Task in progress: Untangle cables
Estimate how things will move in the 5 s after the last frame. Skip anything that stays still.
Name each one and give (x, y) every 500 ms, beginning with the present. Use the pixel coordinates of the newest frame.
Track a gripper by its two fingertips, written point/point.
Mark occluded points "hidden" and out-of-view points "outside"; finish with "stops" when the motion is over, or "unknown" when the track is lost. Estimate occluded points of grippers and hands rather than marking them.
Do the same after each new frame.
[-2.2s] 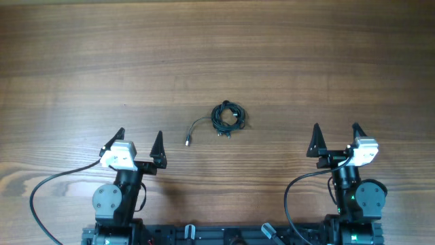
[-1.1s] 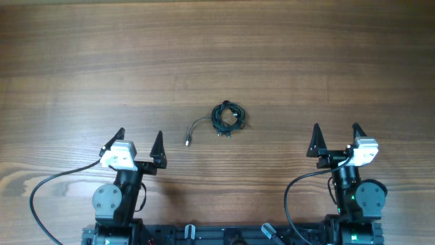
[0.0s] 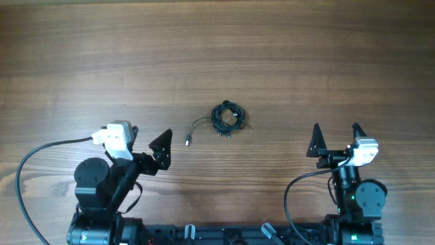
tangled black cable bundle: (225, 119) (225, 119) (225, 119) (224, 120) (219, 121) (215, 119) (215, 119) (213, 120) (213, 112) (212, 104) (209, 98)
robot's left gripper: (138, 127)/(170, 130) (152, 130)/(180, 133) (177, 125)/(204, 125) (207, 100)/(225, 111) (208, 106)/(208, 106) (187, 121)/(209, 111) (194, 119)/(207, 114) (199, 118)/(200, 118) (195, 103)/(195, 103) (196, 100)/(196, 99) (196, 99)/(196, 98)
robot's right gripper: (317, 124)/(353, 124) (317, 124)/(353, 124) (317, 124)/(353, 124) (317, 124)/(353, 124) (317, 124)/(353, 124) (317, 124)/(353, 124) (317, 124)/(353, 124) (317, 124)/(353, 124) (317, 122)/(328, 128) (286, 131)/(300, 125) (203, 154)/(212, 142)

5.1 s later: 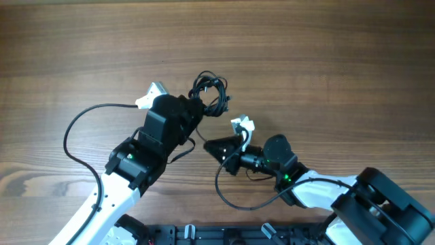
tangled black cable bundle: (209, 97) (210, 107) (211, 117) (211, 124) (209, 129) (206, 134) (212, 139) (219, 144) (215, 147) (216, 146) (212, 134)
robot's left gripper: (198, 102)/(199, 101) (185, 113)/(186, 113) (186, 122)/(187, 121) (195, 124)/(196, 124) (203, 117)/(204, 116) (188, 111)/(189, 111) (211, 132)/(211, 133) (210, 111)/(221, 123) (213, 113)/(224, 123) (217, 125)/(217, 125) (210, 109)/(210, 109)
robot's right gripper: (205, 146)/(207, 144) (200, 156)/(200, 156) (217, 124)/(217, 124) (208, 122)/(208, 122) (201, 123)/(215, 125) (220, 116)/(236, 109) (221, 143)/(224, 132) (223, 137)/(223, 136) (219, 141)/(219, 141) (219, 138)/(219, 138) (220, 134)/(220, 133)

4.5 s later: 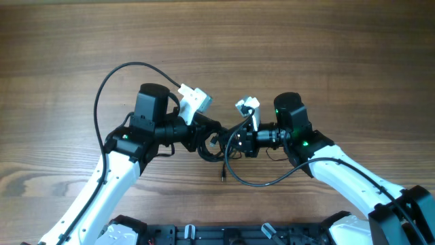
tangled black cable bundle: (216, 146) (212, 134) (208, 125) (209, 124) (209, 122) (213, 123) (216, 123) (219, 123) (218, 124) (220, 126) (219, 130)
robot's left gripper: (217, 125)/(217, 125) (210, 109)/(210, 109) (177, 97)/(180, 96) (188, 103)/(204, 110) (189, 99)/(190, 99) (163, 107)/(188, 90) (200, 103)/(222, 102) (200, 103)/(220, 102) (203, 114)/(215, 110) (211, 115)/(229, 108) (168, 99)/(179, 83)
robot's right gripper: (219, 138)/(219, 138) (220, 134)/(220, 133) (222, 132)/(222, 132) (220, 137)/(221, 137) (221, 139)/(221, 139) (220, 123)/(220, 122) (223, 121)/(223, 121) (221, 128)/(221, 128) (220, 130)/(221, 130) (220, 131)/(221, 131) (221, 134)/(222, 133)

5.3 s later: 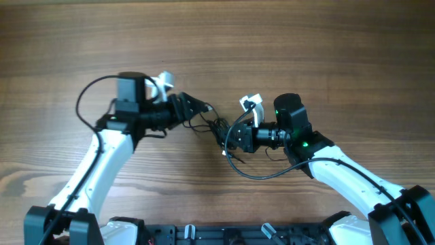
tangled black cable bundle: (218, 132) (214, 129) (208, 142) (205, 149) (206, 150) (203, 148) (201, 147) (203, 146) (204, 144) (200, 135) (196, 124)
robot's left gripper: (190, 110)/(201, 103) (160, 144)/(171, 137) (173, 97)/(195, 102) (178, 105)/(202, 117) (190, 126)/(200, 132) (172, 89)/(172, 89) (162, 95)/(179, 89) (194, 141)/(201, 107) (207, 123)/(207, 123) (140, 110)/(131, 88) (171, 70)/(179, 62)
robot's right gripper: (221, 134)/(222, 133) (220, 126)/(220, 126) (217, 141)/(218, 141) (218, 147)/(218, 147) (218, 150)/(218, 150) (218, 147)/(218, 147) (218, 147)/(218, 147) (219, 144)/(219, 144) (219, 144)/(219, 144) (220, 148)/(221, 148) (213, 120)/(213, 120)

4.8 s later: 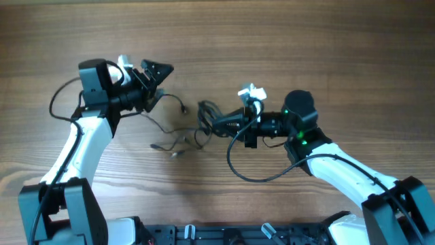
tangled black cable bundle: (196, 125) (197, 124) (206, 102) (193, 103) (196, 109) (189, 111) (178, 99) (189, 94) (197, 91) (199, 95) (200, 99)
robot's left gripper: (165, 89)/(173, 68) (182, 80)/(183, 85) (149, 70)/(170, 54) (124, 79)/(148, 64) (174, 87)/(184, 106) (197, 88)/(200, 103) (175, 75)/(176, 75) (192, 67)/(193, 66) (197, 67)/(198, 66) (202, 73)/(203, 73) (207, 66)/(208, 66)
robot's right gripper: (214, 124)/(214, 123) (213, 122)/(213, 121) (232, 93)/(232, 93) (197, 86)/(197, 86) (209, 94)/(209, 94) (198, 106)/(198, 106) (204, 91)/(224, 92) (198, 100)/(225, 103) (208, 115)/(234, 104) (203, 98)/(212, 89) (198, 94)/(212, 92)

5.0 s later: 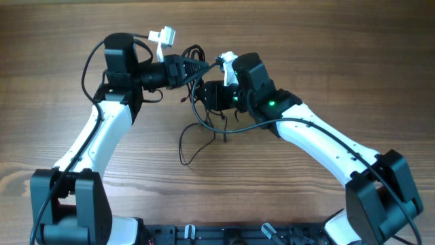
tangled black cable bundle: (200, 99) (202, 97) (203, 103) (203, 103) (203, 103) (210, 111) (210, 112) (211, 112) (210, 109) (209, 113) (249, 113)
robot's left gripper: (207, 66)/(208, 66) (193, 55)/(193, 55) (193, 59)/(195, 57) (161, 81)/(177, 67) (159, 83)/(176, 68) (160, 89)/(180, 73) (185, 83)/(212, 82) (213, 85)/(213, 85) (207, 74)/(207, 74) (207, 77)/(207, 77) (133, 74)/(133, 74)
robot's right gripper: (198, 94)/(212, 92) (216, 111)/(230, 110) (228, 91)/(252, 85) (215, 73)/(234, 68) (222, 80)/(227, 79) (236, 79)/(236, 79) (229, 85)/(229, 85) (244, 84)/(244, 84) (237, 88)/(261, 89) (215, 91)/(219, 93) (289, 77)/(289, 77)

